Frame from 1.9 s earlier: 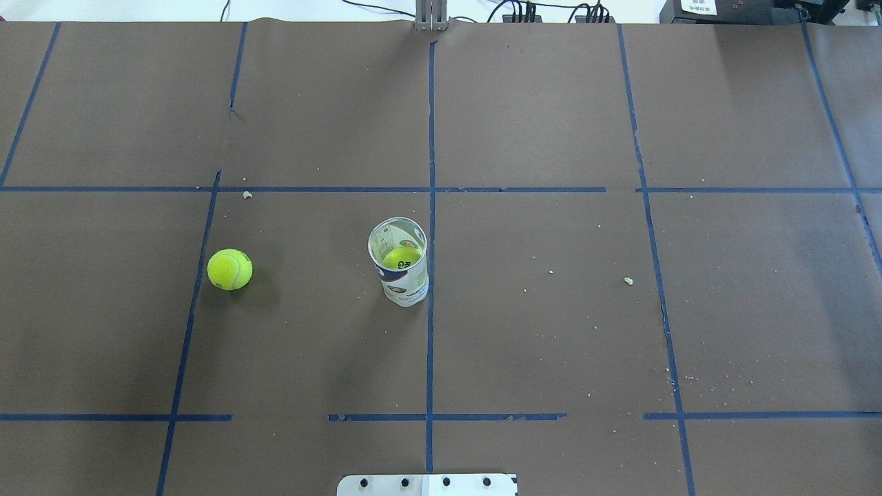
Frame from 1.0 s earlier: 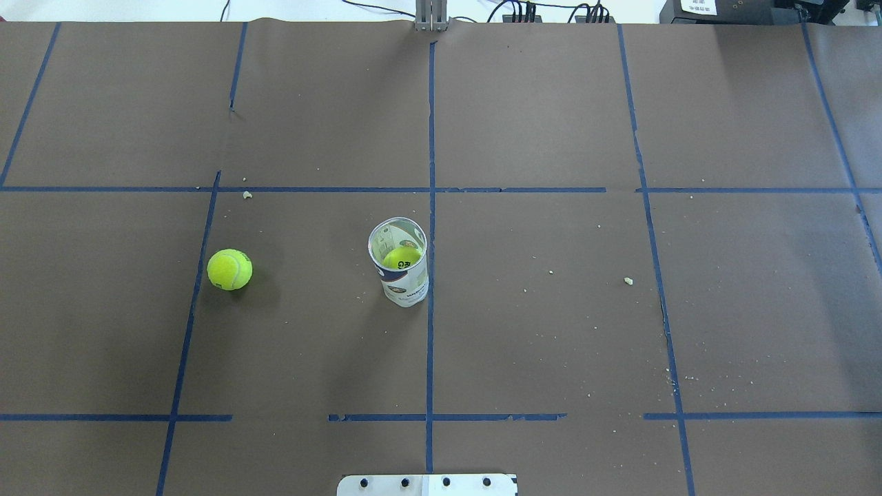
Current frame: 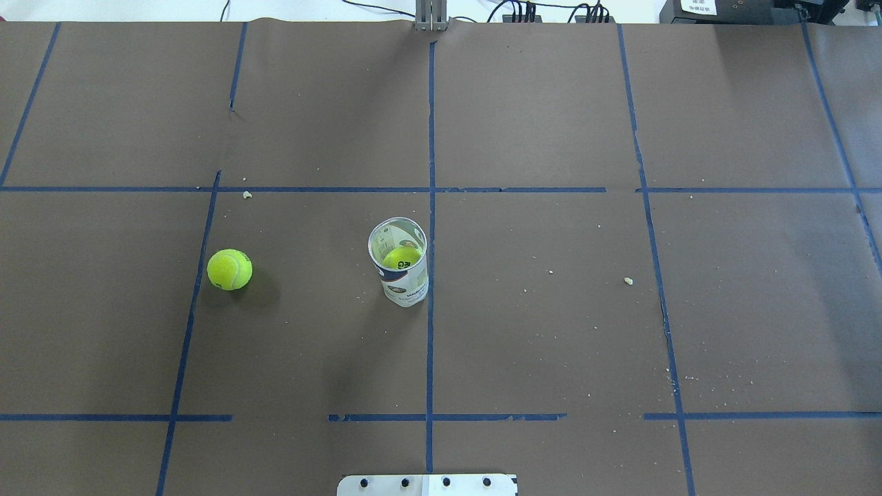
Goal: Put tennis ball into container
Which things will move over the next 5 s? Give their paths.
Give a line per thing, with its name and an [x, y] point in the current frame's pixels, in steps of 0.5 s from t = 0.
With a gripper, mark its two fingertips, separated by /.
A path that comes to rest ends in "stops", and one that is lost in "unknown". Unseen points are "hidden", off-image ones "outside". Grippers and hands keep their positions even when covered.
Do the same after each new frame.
yellow tennis ball: [230, 269] [230, 269] [230, 269] [230, 269] [230, 269] [231, 269] [230, 263] [241, 241] [276, 202] [338, 204] [396, 223]
robot's left gripper: outside [40, 182]/[99, 177] [144, 229]/[198, 218] [192, 253]/[244, 242] [209, 266]/[259, 256] [214, 276]/[259, 268] [220, 273]/[255, 267] [214, 243]/[253, 236] [257, 216]/[303, 205] [338, 222]/[383, 209] [376, 237]/[419, 224]

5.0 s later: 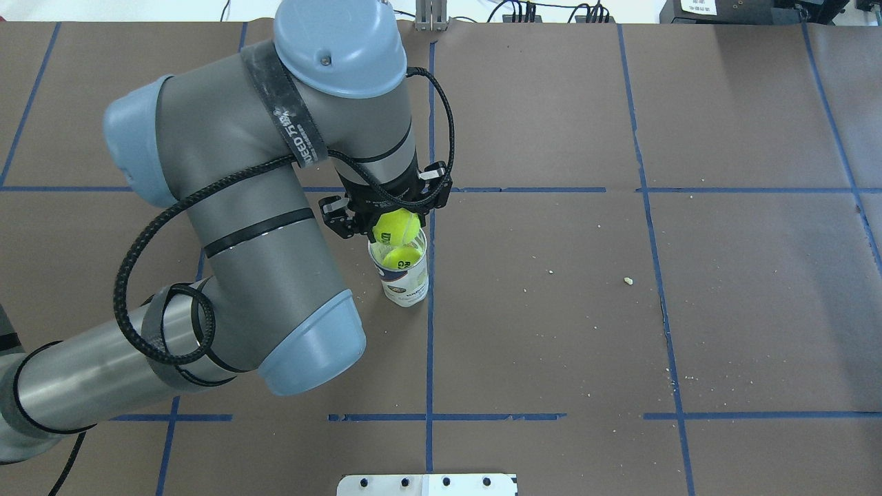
yellow tennis ball: [395, 222] [399, 235] [398, 249] stops
robot's left gripper: [375, 235]/[418, 222] [377, 243]/[422, 230] [365, 244]/[431, 224] [314, 233]/[382, 219] [162, 132]/[227, 140] outside outside outside outside stops

